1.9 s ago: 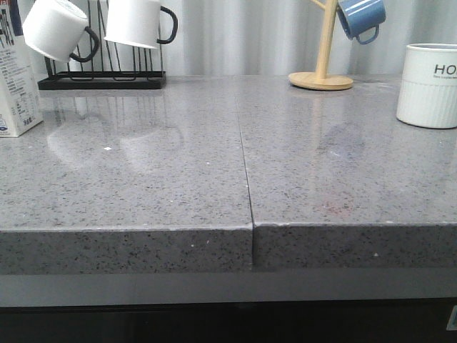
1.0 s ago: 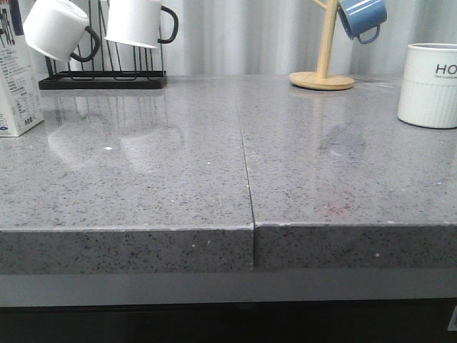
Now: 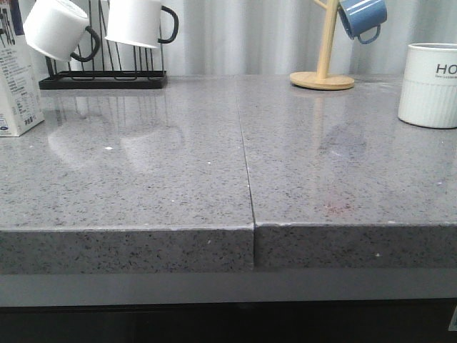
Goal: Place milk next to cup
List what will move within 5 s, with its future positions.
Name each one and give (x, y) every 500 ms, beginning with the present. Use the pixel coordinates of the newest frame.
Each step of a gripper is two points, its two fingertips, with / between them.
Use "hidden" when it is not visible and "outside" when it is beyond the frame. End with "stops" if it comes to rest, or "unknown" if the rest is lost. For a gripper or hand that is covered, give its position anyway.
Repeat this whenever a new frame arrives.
white HOME mug: (437, 86) (437, 86) (437, 86) (441, 84) (431, 62) (378, 37) (296, 56) (242, 74) (241, 89) stops
robot's right gripper: outside outside outside outside outside (413, 12)/(417, 11) (294, 51)/(297, 51) (276, 73)/(279, 73) (277, 85)/(280, 85) (269, 86)/(288, 86) (283, 84)/(303, 84)

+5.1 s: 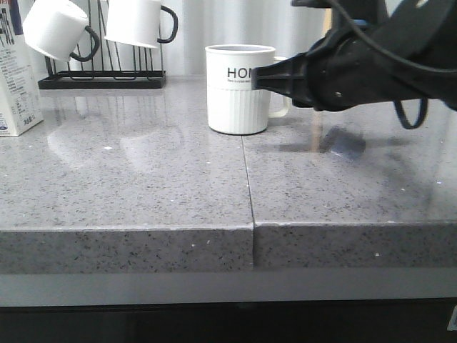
robot's right gripper: (292, 87)/(312, 87) (346, 47)/(370, 48) (413, 10)/(440, 9) outside outside outside outside stops

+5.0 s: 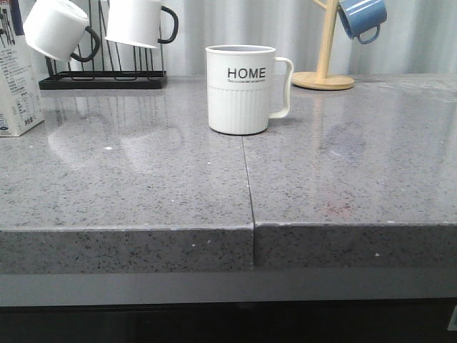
blue and white milk carton: (7, 66) (7, 66) (7, 66) (7, 66) (7, 66) (5, 65) (6, 55) (29, 28) (64, 22) (101, 22) (132, 39)
robot's left gripper: outside outside outside/(16, 47) outside/(27, 73) outside/(55, 82) (11, 87)/(44, 84) (9, 73)/(38, 69) (63, 26)/(90, 21) (88, 22)/(115, 16) (138, 4)/outside (177, 50)/(204, 43)

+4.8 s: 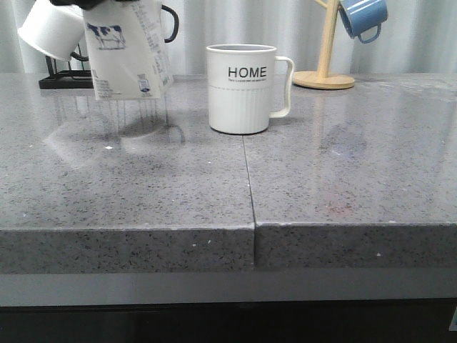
blue and white milk carton: (124, 30) (144, 51) (155, 55) (158, 58) (160, 60) (163, 63) stops
robot's left gripper: (165, 36)/(192, 29) (184, 62)/(210, 56) (196, 67)/(222, 61) (200, 74)/(231, 68) (179, 55)/(236, 46) (167, 62)/(229, 54) (80, 24)/(154, 16) outside outside outside outside

